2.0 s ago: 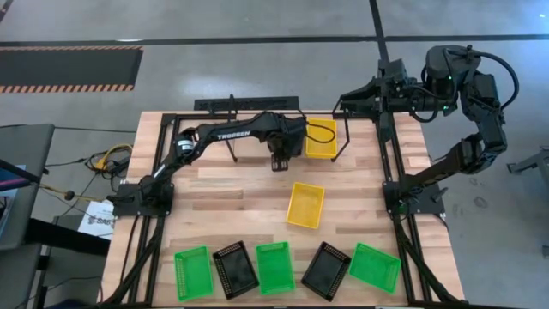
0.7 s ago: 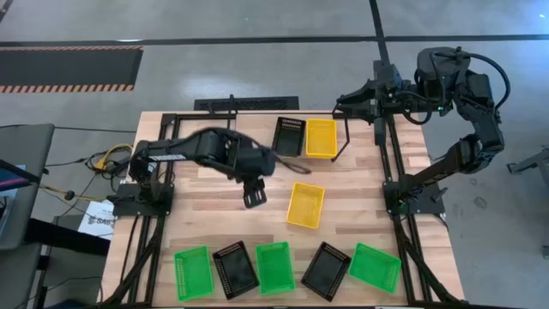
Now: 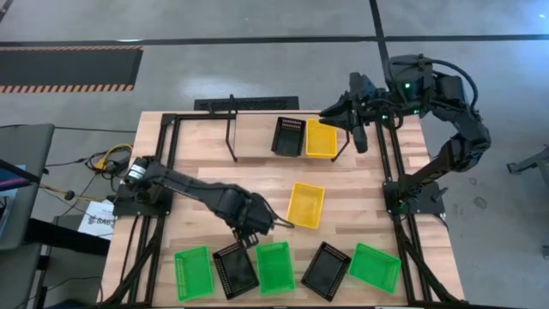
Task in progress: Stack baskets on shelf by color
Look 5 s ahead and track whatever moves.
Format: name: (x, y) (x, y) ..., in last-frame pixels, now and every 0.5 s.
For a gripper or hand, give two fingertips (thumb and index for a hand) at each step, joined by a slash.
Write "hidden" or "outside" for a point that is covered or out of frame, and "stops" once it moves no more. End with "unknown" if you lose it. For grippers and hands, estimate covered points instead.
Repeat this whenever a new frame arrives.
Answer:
black plastic basket: (235, 270) (235, 270) (235, 270) (237, 262) (249, 227) (261, 191) (258, 182) (254, 172) (254, 166) (256, 163) (253, 160)
green plastic basket: (274, 268) (274, 268) (274, 268) (276, 267) (284, 265) (292, 263) stops
robot's left gripper: (239, 219)/(243, 228) (229, 243)/(234, 249) (228, 242)/(232, 248) (227, 247)/(231, 253) (237, 234)/(237, 234) (240, 172)/(240, 172) (235, 155)/(235, 155) (234, 154)/(234, 154) (233, 144)/(233, 144) (235, 143)/(235, 143) (236, 139)/(236, 139)
robot's right gripper: (318, 123)/(318, 116) (316, 144)/(314, 138) (321, 142)/(318, 135) (320, 141)/(318, 134) (320, 141)/(318, 134) (321, 150)/(318, 144) (288, 161)/(288, 155) (276, 167)/(276, 161) (301, 147)/(302, 141) (296, 152)/(296, 145) (273, 159)/(274, 146)

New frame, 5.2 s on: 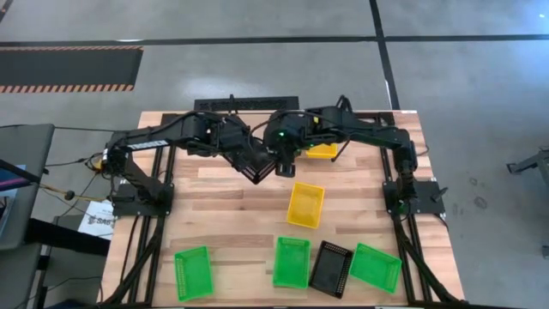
black plastic basket: (251, 159) (251, 162) (252, 164) (263, 149) (274, 134) (283, 133) (283, 136) (280, 139) stops
robot's left gripper: (235, 140)/(235, 140) (234, 142)/(234, 142) (238, 142)/(238, 142) (254, 125)/(254, 125) (272, 116)/(272, 116) (282, 114)/(282, 114) (284, 116)/(284, 116) (284, 119)/(284, 119) (283, 116)/(282, 120) (283, 101)/(283, 107) (250, 110)/(251, 113)
robot's right gripper: (270, 154)/(271, 142) (286, 172)/(287, 160) (296, 169)/(298, 158) (327, 138)/(329, 127) (342, 143)/(342, 132) (332, 149)/(333, 138) (336, 146)/(337, 136) (340, 144)/(341, 134) (340, 144)/(341, 134) (341, 143)/(342, 134) (321, 137)/(323, 129)

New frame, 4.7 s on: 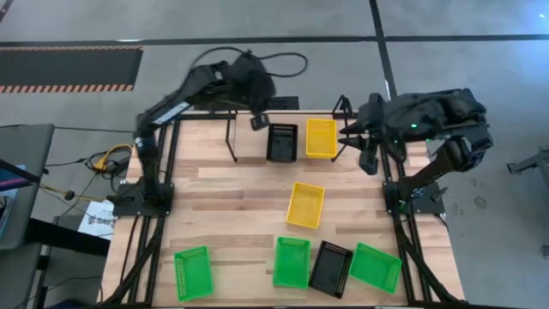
robot's left gripper: (271, 100)/(272, 105) (235, 119)/(235, 121) (224, 141)/(224, 141) (209, 150)/(209, 150) stops
robot's right gripper: (338, 142)/(340, 133) (310, 133)/(310, 132) (274, 151)/(274, 151) (273, 153)/(273, 153) (280, 153)/(280, 153) (280, 150)/(280, 150) (282, 138)/(282, 138) (287, 141)/(287, 140) (290, 135)/(290, 135) (294, 129)/(294, 129) (291, 127)/(291, 127)

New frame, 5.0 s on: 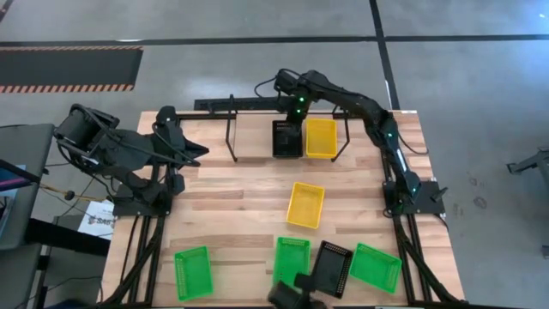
green plastic basket: (194, 274) (194, 274) (194, 274) (194, 274) (194, 274) (197, 270) (206, 225) (224, 168) (249, 132) (253, 136) (254, 133)
robot's left gripper: (209, 151)/(209, 151) (220, 174)/(220, 174) (204, 204)/(204, 204) (198, 226)/(199, 227) (197, 243)/(197, 249) (194, 248)/(194, 250) (212, 213)/(212, 213) (218, 124)/(218, 124) (255, 112)/(255, 112) (260, 119)/(260, 119) (259, 117)/(259, 117)
robot's right gripper: (291, 127)/(291, 127) (302, 120)/(302, 120) (354, 130)/(354, 130) (332, 138)/(332, 137) (319, 135)/(319, 134) (320, 133)/(320, 133) (320, 134)/(320, 133) (322, 133)/(322, 132) (332, 129)/(332, 129) (334, 132)/(334, 132) (335, 132)/(335, 132)

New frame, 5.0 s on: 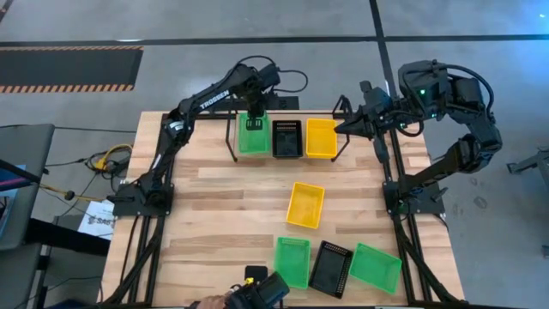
human hand: (223, 306)/(229, 295) (229, 303)/(237, 291) (232, 302)/(242, 287) (227, 304)/(238, 288) outside outside outside outside outside outside outside
robot's left gripper: (259, 117)/(259, 117) (260, 124)/(260, 124) (263, 123)/(263, 124) (257, 114)/(258, 121) (246, 90)/(248, 99) (209, 108)/(210, 119) (206, 114)/(208, 125) (204, 108)/(207, 119) (210, 110)/(213, 121) (218, 114)/(221, 125) (220, 115)/(222, 126)
robot's right gripper: (335, 132)/(335, 132) (335, 133)/(335, 132) (335, 133)/(335, 132) (336, 134)/(336, 133) (325, 141)/(325, 141) (306, 180)/(306, 177) (324, 194)/(327, 189) (364, 178)/(369, 176) (377, 221)/(382, 217) (375, 254)/(380, 250) (372, 251)/(377, 247)

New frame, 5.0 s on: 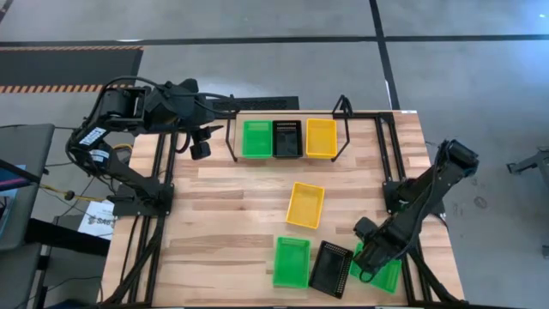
black plastic basket: (331, 270) (331, 270) (331, 270) (331, 270) (331, 270) (328, 266) (324, 262) (320, 258) stops
green plastic basket: (375, 268) (375, 268) (375, 268) (375, 268) (375, 268) (370, 253) (364, 235) (359, 216) (350, 185) (341, 154) (334, 156)
robot's left gripper: (220, 115)/(222, 126) (220, 115)/(223, 126) (221, 114)/(224, 125) (221, 114)/(224, 125) (221, 114)/(224, 125) (221, 114)/(224, 125) (221, 115)/(224, 125) (233, 131)/(235, 140) (266, 149)/(266, 156) (281, 159)/(280, 164) (304, 137)/(303, 147)
robot's right gripper: (372, 251)/(377, 247) (374, 246)/(378, 243) (360, 246)/(363, 243) (359, 250)/(369, 241) (369, 258)/(377, 248) (372, 258)/(379, 251) (371, 253)/(372, 253) (372, 208)/(372, 208) (359, 158)/(359, 158) (357, 149)/(357, 149) (348, 151)/(348, 151)

